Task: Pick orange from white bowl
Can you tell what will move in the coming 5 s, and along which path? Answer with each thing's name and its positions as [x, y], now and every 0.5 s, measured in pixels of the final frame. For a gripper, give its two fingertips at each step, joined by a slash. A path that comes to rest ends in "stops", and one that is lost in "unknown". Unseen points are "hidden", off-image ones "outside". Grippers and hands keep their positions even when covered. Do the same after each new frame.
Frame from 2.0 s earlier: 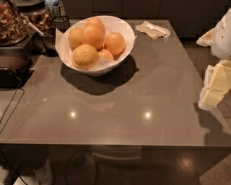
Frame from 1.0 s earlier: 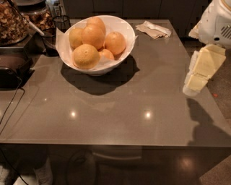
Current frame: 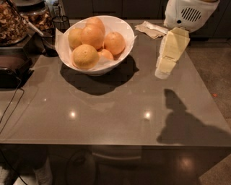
robot gripper: [161, 75]/[165, 25] [143, 64]/[153, 20] [126, 52]/[141, 14] [113, 44]/[135, 11] [95, 33]/[129, 11] [82, 30]/[119, 11] [69, 26]/[109, 11] [65, 27]/[104, 13] [69, 27]/[103, 17] [71, 29]/[105, 19] [72, 33]/[105, 23]

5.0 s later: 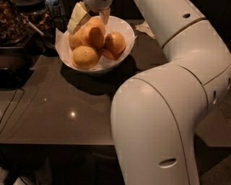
orange: [92, 37] [92, 37] [92, 37] [93, 37] [93, 37] [91, 36] [90, 34] [89, 32] [86, 31] [87, 30] [87, 27]
robot gripper: [72, 33]/[105, 23] [73, 36]/[107, 27] [75, 41]/[106, 33] [77, 44]/[105, 35] [80, 44]/[104, 35] [78, 42]/[103, 34] [79, 39]/[102, 30] [78, 37]/[101, 27] [75, 37]/[98, 26] [76, 35]/[99, 24] [74, 32]/[98, 20]

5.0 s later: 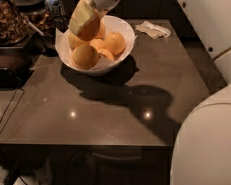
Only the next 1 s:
orange: [87, 27] [94, 28] [102, 31]
robot gripper: [74, 32]/[98, 20] [80, 33]/[105, 22] [89, 37]/[114, 27]

